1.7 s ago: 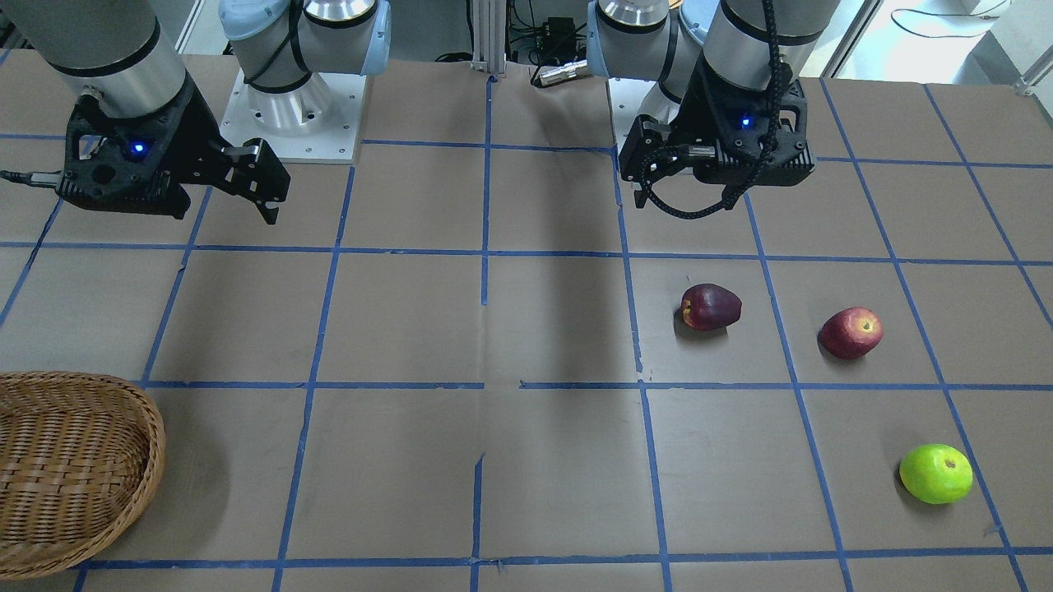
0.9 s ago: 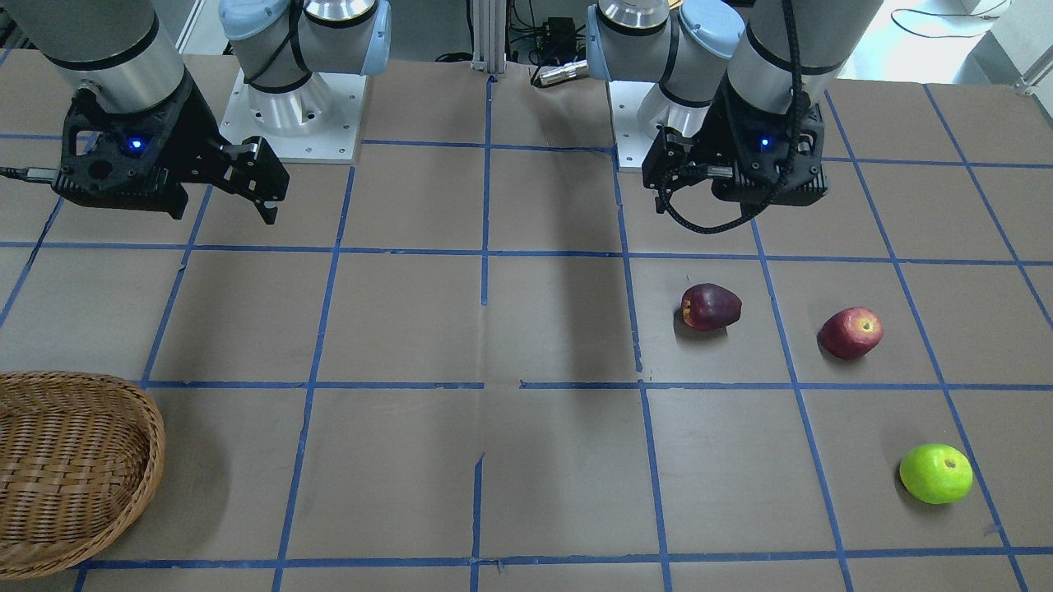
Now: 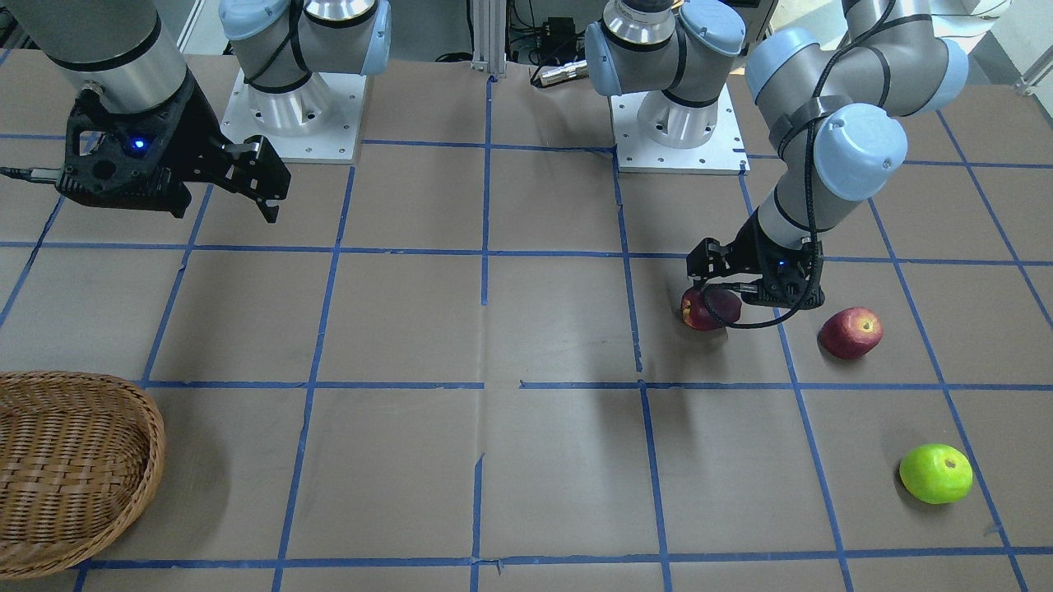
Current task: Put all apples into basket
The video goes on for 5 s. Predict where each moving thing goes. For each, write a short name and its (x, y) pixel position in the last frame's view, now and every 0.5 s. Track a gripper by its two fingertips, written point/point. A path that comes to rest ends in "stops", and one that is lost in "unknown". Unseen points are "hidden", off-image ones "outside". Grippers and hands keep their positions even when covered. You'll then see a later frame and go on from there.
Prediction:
dark purple-red apple: (711, 306) (711, 306) (711, 306) (691, 309) (663, 314) (599, 332) (518, 354) (497, 360) stops
robot's left gripper: (755, 290)/(697, 285) (747, 310)/(693, 304) (739, 309)/(687, 305) (739, 308)/(691, 305) (712, 313)/(664, 319) (569, 327)/(520, 340) (515, 346)/(466, 360) (540, 354)/(488, 374) (690, 343)/(634, 355) (851, 321)/(790, 318) (899, 333)/(842, 320)
robot's right gripper: (270, 215)/(186, 210) (271, 215)/(186, 210) (273, 216)/(189, 211) (274, 217)/(190, 212) (269, 218)/(185, 212) (272, 223)/(189, 218) (277, 248)/(196, 244) (279, 276)/(199, 272) (320, 301)/(242, 301) (439, 308)/(368, 322) (494, 322)/(433, 341)

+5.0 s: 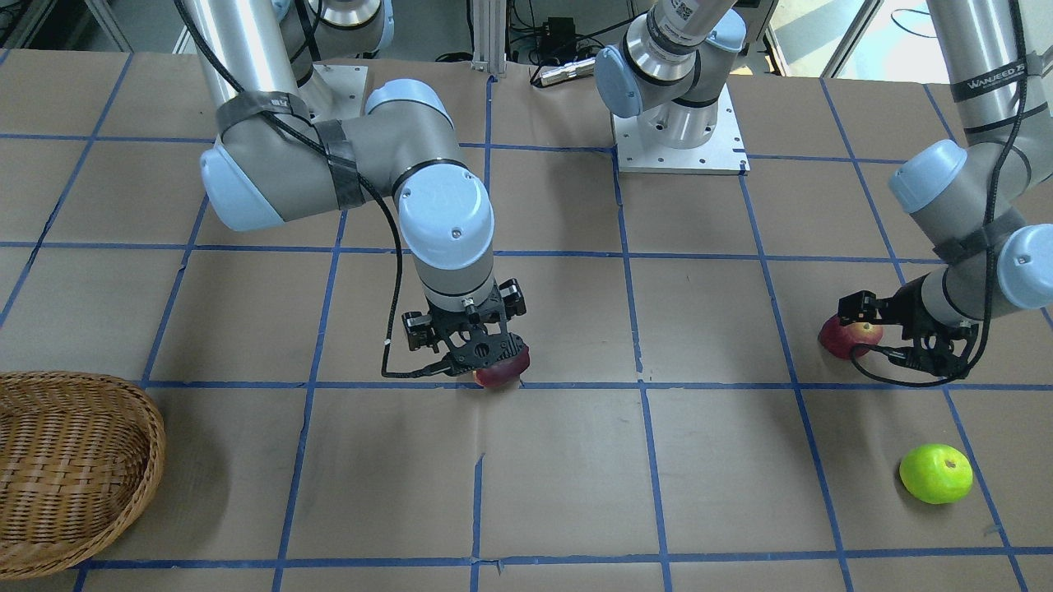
dark purple-red apple: (498, 360) (498, 360) (498, 360) (495, 361) (425, 369) (304, 382) (184, 395) hidden hidden hidden hidden
red apple: (851, 332) (846, 332) (831, 333) (770, 331) (674, 340) (596, 360) (517, 380) (494, 386) stops
robot's left gripper: (898, 333)/(841, 320) (868, 330)/(817, 317) (854, 329)/(811, 322) (786, 320)/(742, 323) (684, 316)/(641, 329) (603, 330)/(562, 347) (520, 360)/(479, 379) (503, 367)/(454, 388) (584, 362)/(532, 385) (760, 342)/(697, 352) (928, 372)/(861, 372)
robot's right gripper: (496, 323)/(435, 342) (520, 340)/(465, 361) (522, 343)/(468, 364) (519, 340)/(466, 361) (511, 344)/(461, 362) (438, 352)/(376, 364) (259, 376)/(185, 382) (71, 402)/outside outside outside outside

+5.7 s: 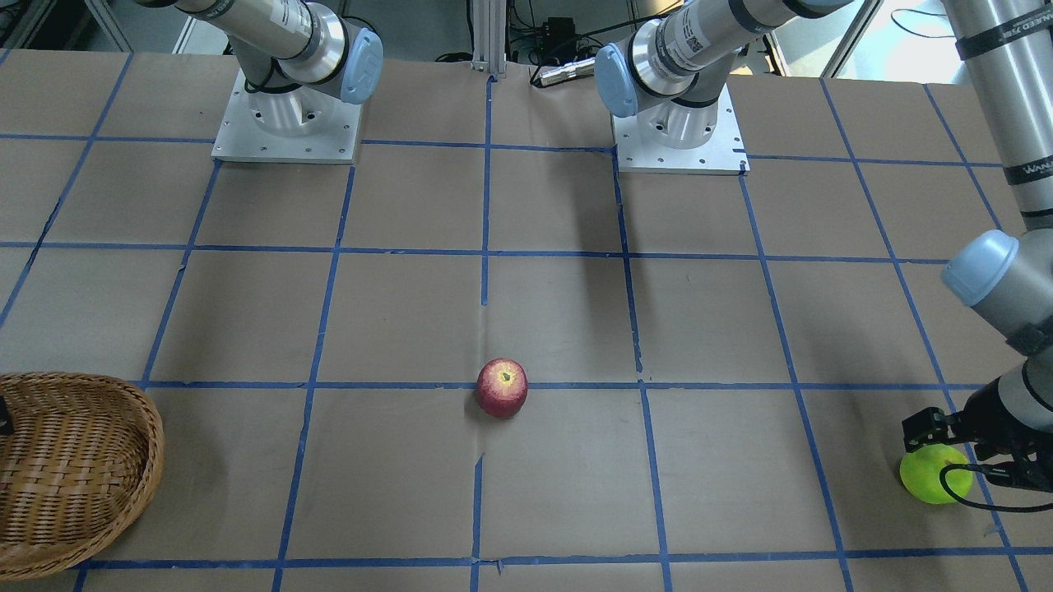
red apple: (502, 386) (502, 387) (502, 390) (502, 393) (500, 396) (494, 401) (437, 414) (233, 450) (72, 474) (42, 463) (20, 454)
green apple: (936, 474) (933, 469) (908, 432) (882, 395) (835, 367) (724, 363) (623, 363) (548, 373) (490, 381) (481, 380) (474, 380)
robot's left gripper: (976, 453)/(910, 446) (977, 484)/(912, 475) (955, 480)/(900, 472) (937, 425)/(885, 417) (856, 362)/(805, 362) (755, 346)/(703, 355) (644, 363)/(593, 374) (573, 373)/(522, 384) (517, 373)/(462, 382) (514, 369)/(452, 378) (529, 347)/(462, 353)
robot's right gripper: (3, 429)/outside (226, 436)/(143, 459) (421, 417)/(347, 425) (511, 399)/(445, 399) (531, 379)/(471, 377) (529, 382)/(473, 379) (499, 401)/(450, 397) (303, 450)/(245, 444) (91, 470)/(25, 469) (36, 462)/outside (47, 446)/outside

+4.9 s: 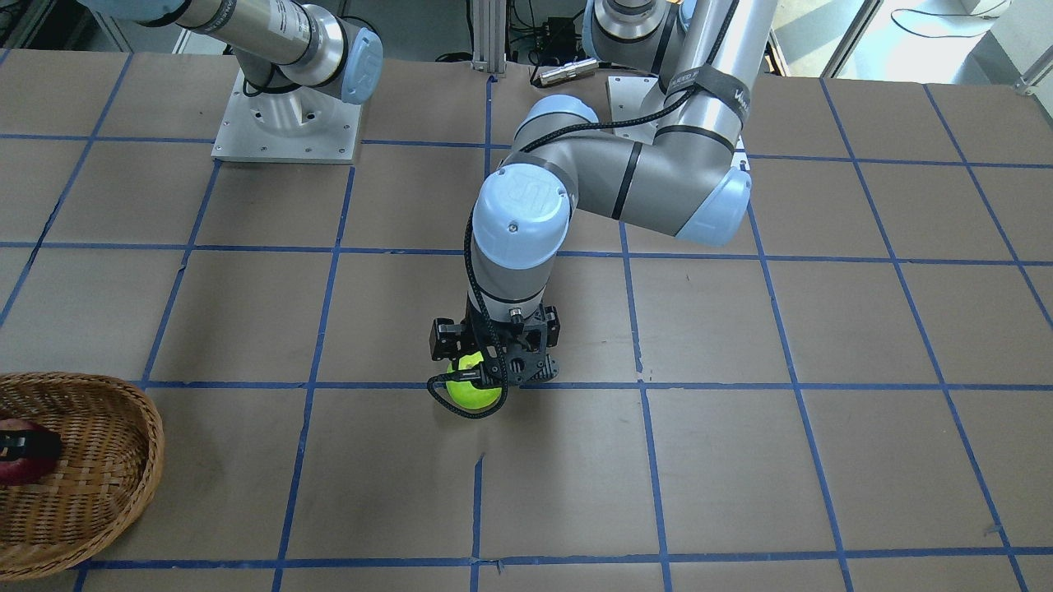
green apple: (474, 380) (474, 380) (474, 380) (474, 380) (474, 380) (474, 380) (474, 380) (470, 387) (389, 404) (243, 421) (98, 438)
robot's left gripper: (523, 355)/(457, 362) (565, 297)/(492, 300) (619, 238)/(543, 239) (653, 228)/(577, 230) (712, 223)/(635, 226) (722, 217)/(645, 222) stops
robot's right gripper: (47, 450)/outside (46, 422)/outside (253, 401)/(175, 408) (461, 389)/(393, 391) (496, 394)/(435, 389) (494, 381)/(435, 376) (497, 374)/(440, 369) (495, 379)/(443, 375) (442, 403)/(382, 399) (185, 448)/(114, 447) (83, 441)/(18, 439)

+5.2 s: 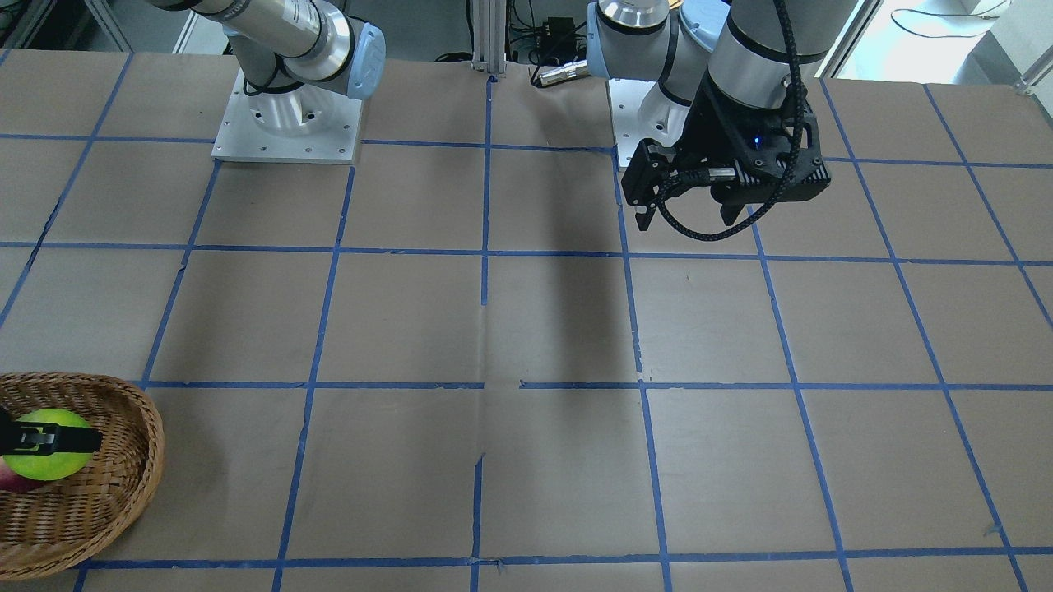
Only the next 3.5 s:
green apple: (48, 444) (55, 465) (61, 485) (67, 503) stops
robot's right gripper: (90, 441)/(26, 438) (99, 442)/(36, 440) (98, 433)/(25, 432) (129, 347)/(42, 348) (237, 246)/(149, 241) (297, 192)/(216, 185) (297, 205)/(216, 199) (286, 206)/(205, 201)

